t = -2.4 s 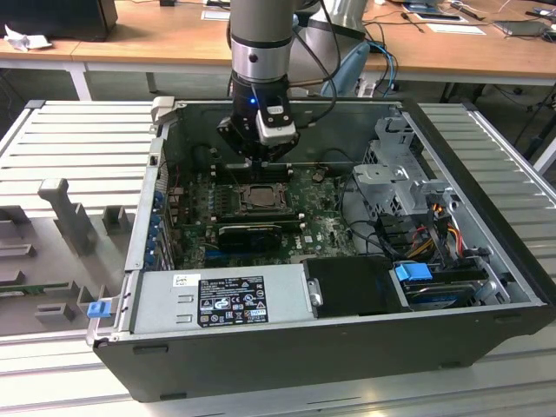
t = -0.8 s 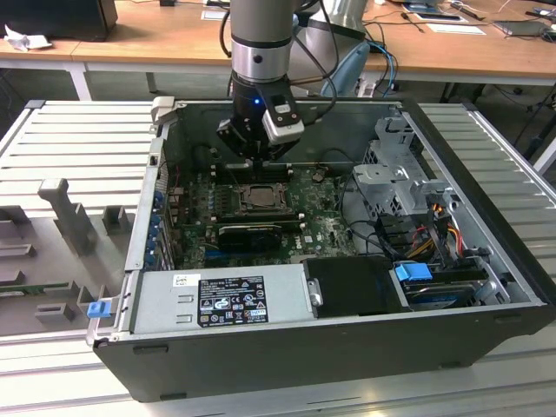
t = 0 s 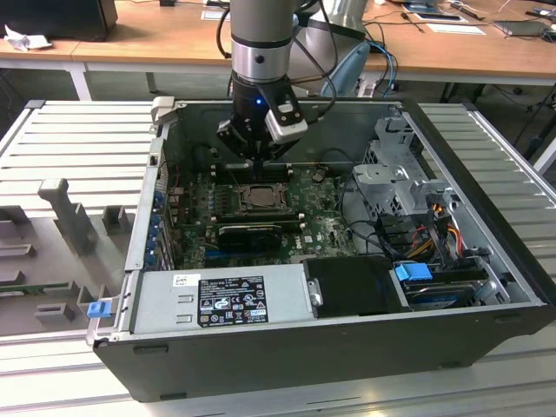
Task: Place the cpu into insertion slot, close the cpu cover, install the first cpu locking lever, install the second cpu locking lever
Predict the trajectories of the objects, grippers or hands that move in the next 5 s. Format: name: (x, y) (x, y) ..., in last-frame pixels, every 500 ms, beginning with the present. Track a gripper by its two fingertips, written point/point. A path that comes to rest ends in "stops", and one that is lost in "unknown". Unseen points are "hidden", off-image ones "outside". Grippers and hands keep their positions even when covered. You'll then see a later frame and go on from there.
gripper: (258, 177)/(258, 177) (258, 177)/(258, 177) (258, 177)/(258, 177) (256, 173)/(256, 173) (241, 173)/(240, 173) (235, 173)/(235, 173) (226, 173)/(226, 173) (220, 173)/(220, 173) (217, 172)/(217, 172) (216, 167)/(216, 167) (219, 163)/(218, 163)

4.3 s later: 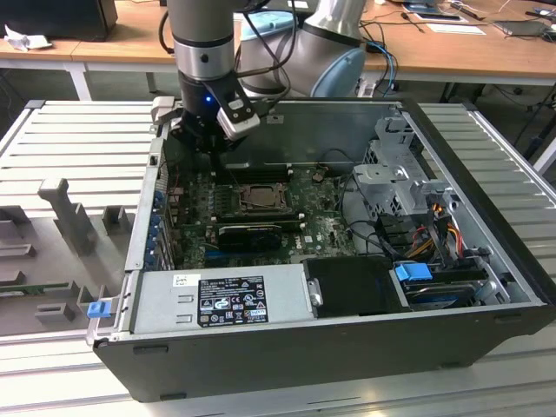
metal CPU locking lever: (234, 177) (234, 177) (235, 176) (236, 175) (236, 175) (237, 174) (239, 174) (253, 176) (256, 177) stops
gripper: (216, 169)/(216, 169) (216, 164)/(216, 164) (223, 163)/(223, 163) (225, 164)/(225, 164) (226, 164)/(225, 164) (228, 164)/(227, 164) (231, 165)/(231, 165) (241, 165)/(241, 165) (246, 165)/(246, 165) (251, 164)/(251, 164) (254, 169)/(254, 169)

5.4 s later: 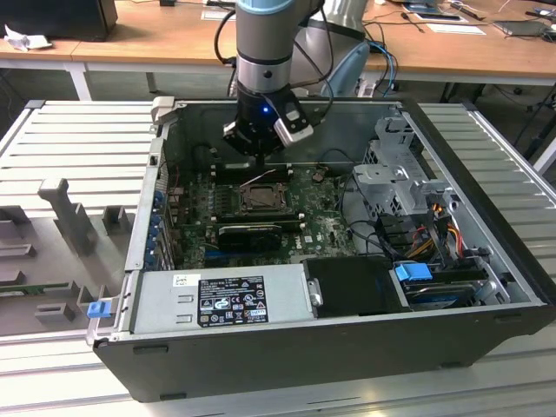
gripper: (259, 170)/(259, 170) (263, 173)/(262, 173) (267, 174)/(267, 174) (267, 176)/(267, 176) (268, 178)/(268, 178) stops

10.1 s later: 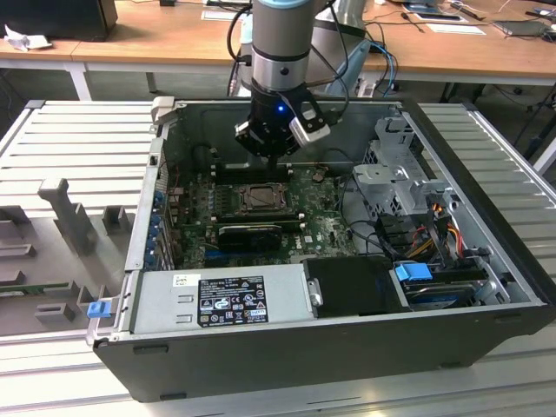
gripper: (271, 172)/(271, 172) (272, 174)/(271, 174) (272, 176)/(272, 176) (272, 177)/(272, 177) (272, 178)/(272, 178) (273, 172)/(273, 172) (273, 172)/(273, 172) (274, 176)/(273, 176) (274, 180)/(273, 180) (273, 189)/(273, 189) (274, 194)/(273, 194)

